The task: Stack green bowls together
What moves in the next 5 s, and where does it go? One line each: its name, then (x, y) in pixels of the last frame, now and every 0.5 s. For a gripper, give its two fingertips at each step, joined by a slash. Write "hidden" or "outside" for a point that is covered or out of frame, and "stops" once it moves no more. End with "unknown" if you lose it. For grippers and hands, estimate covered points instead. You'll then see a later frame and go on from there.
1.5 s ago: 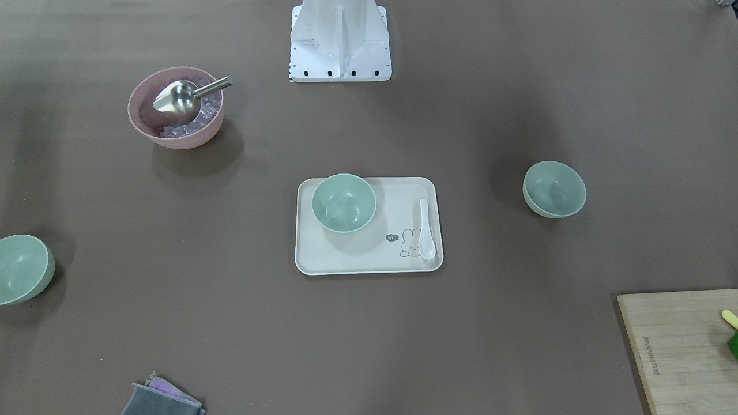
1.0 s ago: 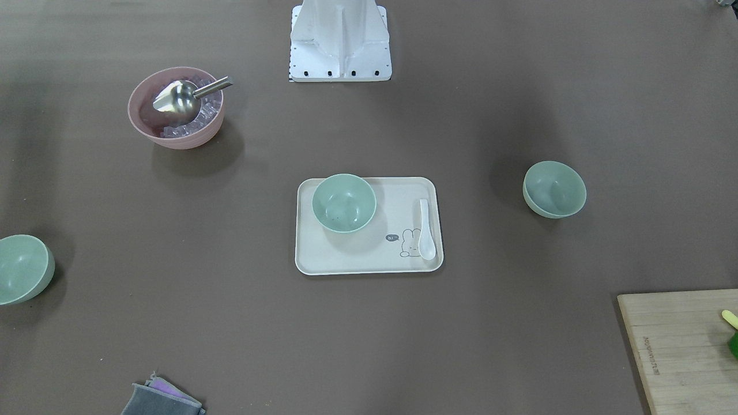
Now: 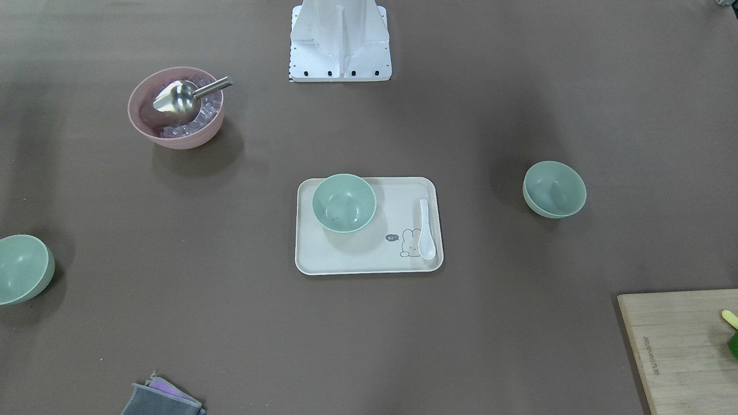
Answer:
robot's left gripper: outside outside outside outside outside outside outside outside outside outside (695, 179)/(654, 181)

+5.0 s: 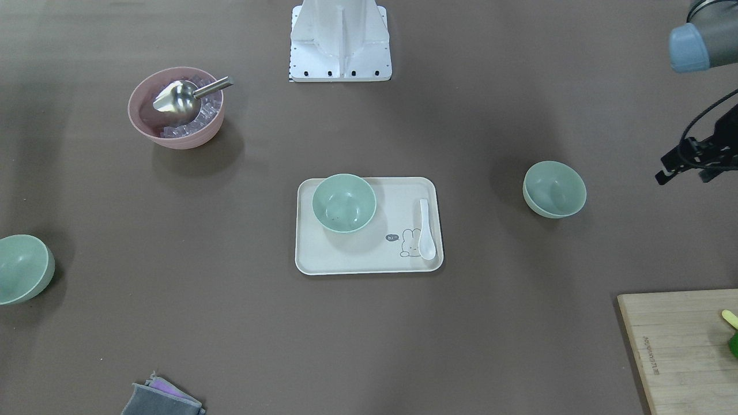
robot's left gripper: (703, 179)/(662, 181) (629, 182)/(590, 184) (611, 189)/(574, 192) (596, 193)/(572, 194) (592, 192)/(571, 193) (589, 193)/(573, 193) (585, 193)/(577, 193) (585, 193)/(577, 193) (582, 192)/(575, 193) stops

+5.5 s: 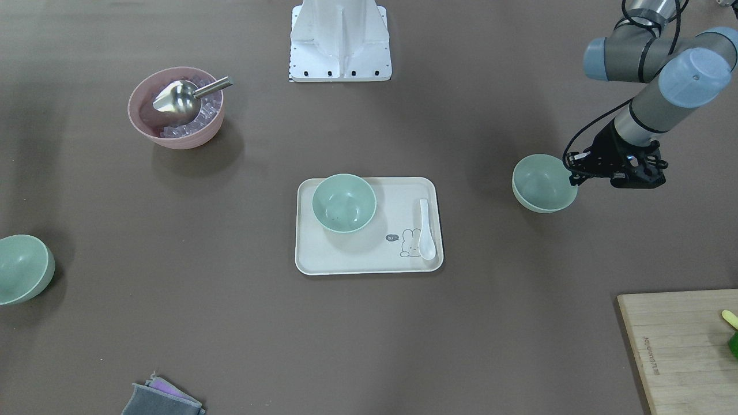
green bowl: (544, 183) (528, 183) (512, 182) (495, 181) (479, 180) (463, 179) (454, 178) (453, 178) (436, 177) (406, 175) (380, 180)
robot's left gripper: (573, 183)/(571, 183) (570, 176)/(569, 176) (552, 175)/(551, 175) (530, 175)/(528, 176) (517, 178)/(515, 178) (494, 174)/(492, 174) (487, 172)/(485, 172) (486, 172)/(484, 172) (485, 172)/(483, 173) (444, 166)/(442, 166) (406, 175)/(404, 176)

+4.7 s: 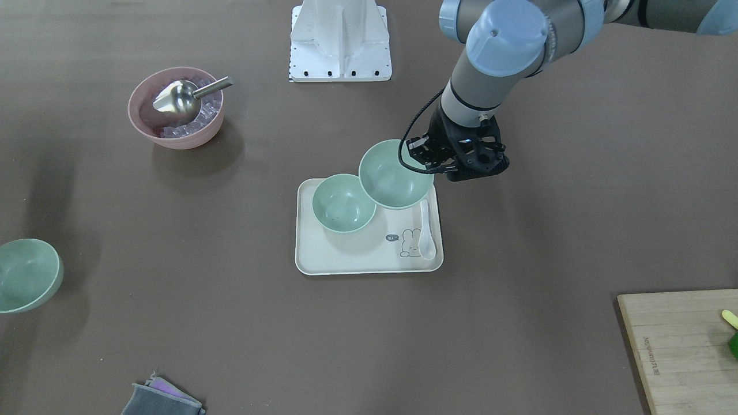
green bowl: (395, 174) (372, 184) (349, 193) (346, 195) (344, 197) stops
robot's left gripper: (429, 168)/(427, 168) (398, 181)/(396, 181) (383, 187)/(381, 187) (377, 189)/(375, 189) (375, 193)/(373, 193) (374, 193)/(372, 194) stops

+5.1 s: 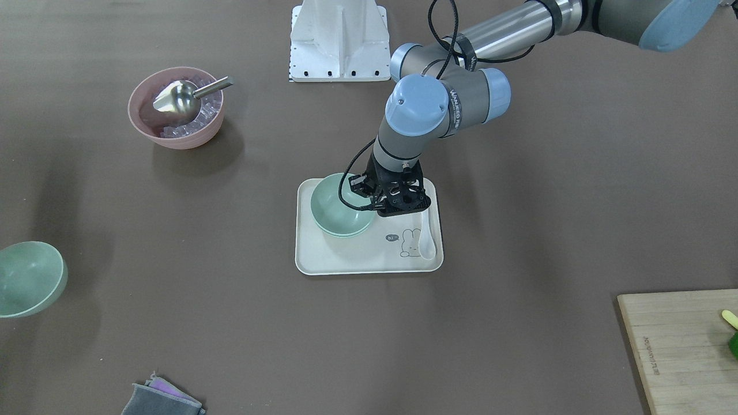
green bowl: (26, 279) (29, 277) (34, 272) (61, 240) (171, 205) (269, 181) (317, 180) (333, 185) (339, 188) (344, 192) (344, 194)
robot's left gripper: (374, 199)/(372, 199) (380, 200)/(364, 202) (395, 195)/(354, 199) (451, 191)/(407, 194) (552, 208)/(505, 209) (581, 210)/(534, 212) (587, 210)/(541, 212) stops
robot's right gripper: outside outside outside (21, 239)/(18, 239) (134, 205)/(131, 206) (242, 180)/(239, 181) (287, 184)/(284, 184) (299, 190)/(297, 191) (307, 192)/(305, 193) (311, 196)/(308, 196) (311, 198)/(308, 198)

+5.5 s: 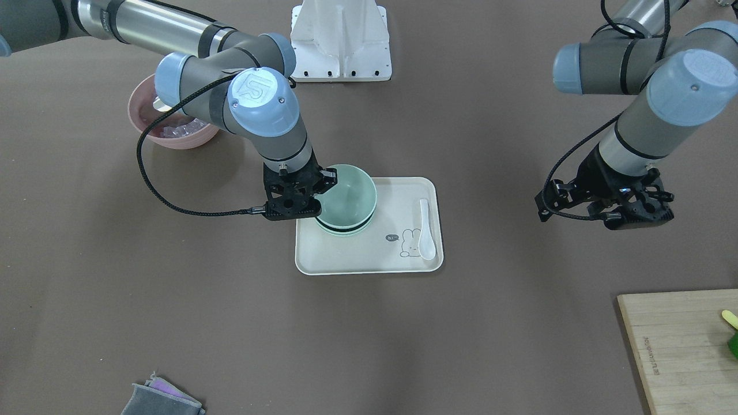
robot's left gripper: (587, 214)/(542, 217) (587, 214)/(542, 217) (587, 214)/(542, 217) (587, 214)/(542, 217) (587, 214)/(542, 217) (586, 214)/(541, 217) (586, 214)/(541, 217) (586, 214)/(541, 218) (610, 216)/(565, 220) (683, 212)/(636, 215) outside/(709, 204)
robot's right gripper: (312, 201)/(310, 201) (312, 201)/(309, 202) (314, 204)/(311, 204) (314, 205)/(311, 205) (315, 204)/(312, 204) (313, 205)/(311, 205) (315, 205)/(311, 205) (331, 202)/(300, 206) (291, 195)/(242, 197) (112, 223)/(54, 229) outside

